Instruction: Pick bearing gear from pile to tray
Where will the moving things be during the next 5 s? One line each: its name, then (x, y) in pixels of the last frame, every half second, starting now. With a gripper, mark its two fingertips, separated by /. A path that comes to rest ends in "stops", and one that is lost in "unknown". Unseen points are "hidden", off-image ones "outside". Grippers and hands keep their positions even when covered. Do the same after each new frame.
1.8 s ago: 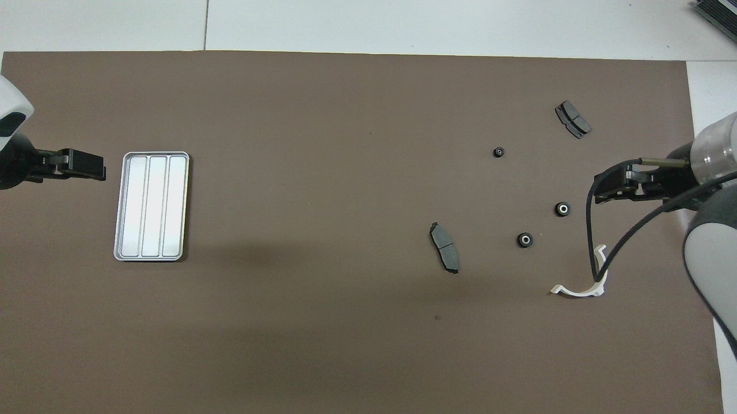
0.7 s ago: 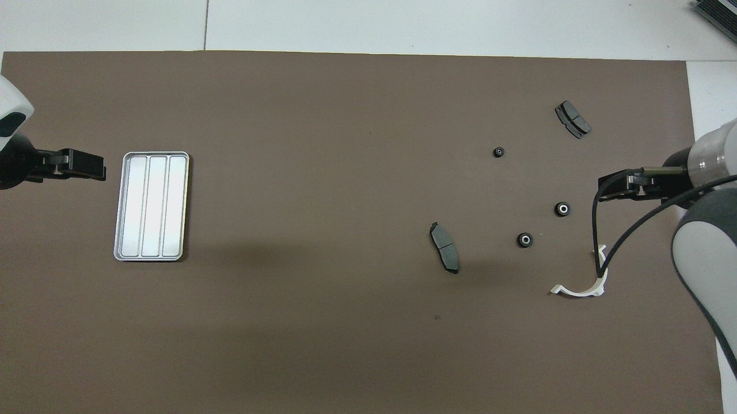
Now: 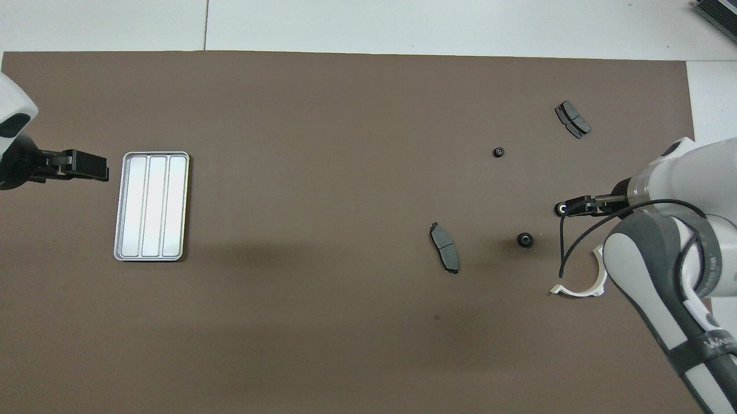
robot's left gripper: (101, 173)/(40, 174) (98, 173)/(37, 175) (97, 173)/(37, 175) (97, 173)/(36, 175) (95, 173)/(34, 176) (96, 178)/(35, 180) (95, 181)/(34, 184) (91, 179)/(30, 181) (86, 170)/(26, 173) (84, 159)/(26, 163) (83, 153)/(26, 158)
robot's right gripper: (616, 209)/(570, 211) (597, 202)/(556, 203) (585, 201)/(547, 202) (578, 209)/(550, 210) (570, 208)/(556, 208) (565, 198)/(551, 197) (503, 186)/(488, 183) (442, 190)/(428, 184) (380, 197)/(367, 191) (352, 215)/(338, 209) (352, 225)/(337, 219)

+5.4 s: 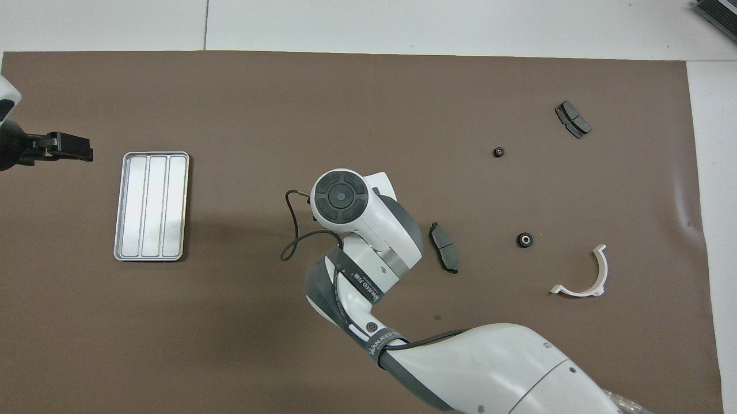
robot's left gripper: (84, 153)/(27, 158) (151, 152)/(99, 156) (259, 160)/(212, 170) (340, 183)/(300, 192) (359, 207)/(320, 211) (354, 213)/(322, 215) (354, 218)/(330, 219) (349, 220)/(334, 220) (345, 213)/(329, 214) (267, 177)/(251, 179) (168, 180)/(151, 180)
robot's right gripper: (363, 222)/(328, 207) (423, 193)/(383, 178) (499, 210)/(457, 200) (536, 233)/(495, 227) (539, 239)/(504, 235) (542, 242)/(512, 238) (536, 242)/(516, 240) (526, 228)/(512, 225) (490, 205)/(476, 201) (438, 194)/(423, 188) (375, 200)/(361, 194)

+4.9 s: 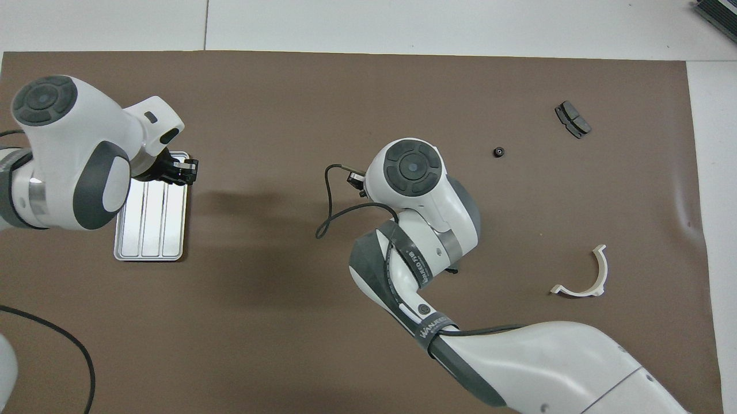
robot's left gripper: (191, 178)/(174, 177) (149, 193)/(133, 191) (152, 187)/(116, 183) (187, 176)/(151, 175) (275, 187)/(242, 192) (337, 192)/(307, 199) (357, 201)/(329, 206) (355, 203)/(328, 208) (349, 206)/(330, 209) (347, 206)/(332, 208) (296, 186)/(280, 188)
robot's right gripper: (387, 197)/(373, 190) (356, 210)/(343, 205) (370, 212)/(334, 197) (436, 168)/(399, 154) (497, 156)/(460, 144) (512, 158)/(480, 148) (509, 157)/(487, 150) (503, 154)/(494, 151) (498, 149)/(489, 145) (470, 155)/(460, 151) (418, 175)/(408, 171)

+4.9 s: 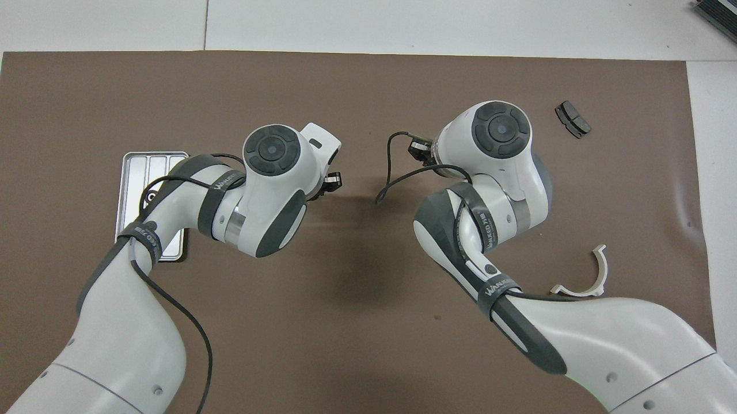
robot's left gripper: (317, 188)/(302, 191) (225, 188)/(208, 188) (137, 211)/(122, 208) (132, 220)/(117, 216) (142, 218)/(106, 208) (205, 199)/(167, 197) (292, 202)/(259, 207) (341, 198)/(312, 204) (363, 218)/(334, 222) (361, 222)/(336, 225) (356, 225)/(337, 226)
robot's right gripper: (435, 167)/(425, 163) (370, 207)/(360, 203) (352, 230)/(342, 226) (372, 219)/(340, 206) (460, 161)/(420, 143) (545, 153)/(498, 137) (639, 162)/(580, 152) (680, 185)/(614, 183) (682, 203)/(615, 201) (675, 200)/(610, 198) (668, 198)/(605, 196)

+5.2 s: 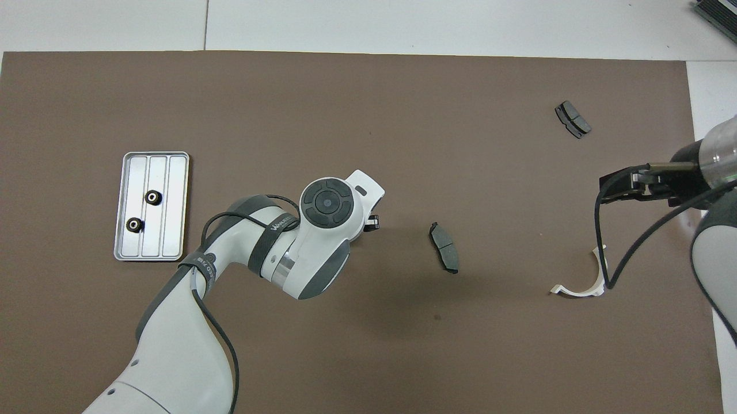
robot's left gripper: (354, 226)/(337, 228) (350, 226)/(340, 227) (340, 213)/(330, 214) (276, 199)/(264, 200) (190, 211)/(179, 210) (162, 223)/(151, 221) (168, 223)/(148, 220) (138, 175)/(89, 167) (95, 152)/(38, 151) (85, 159)/(25, 158) (82, 176)/(22, 175)

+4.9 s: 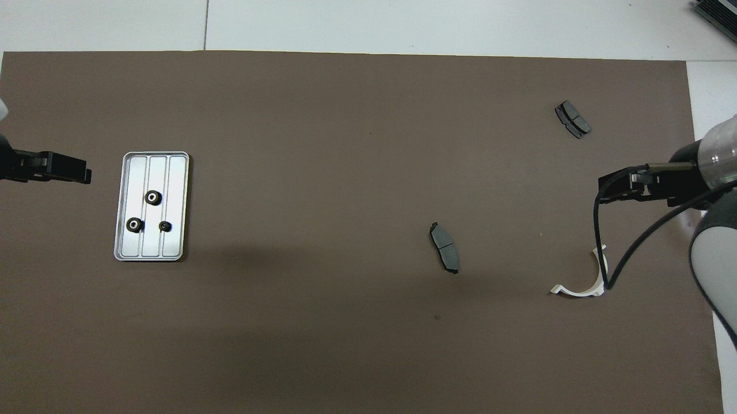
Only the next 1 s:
robot's left gripper: (83, 175)/(22, 174) (76, 183)/(14, 182) (74, 185)/(11, 184)

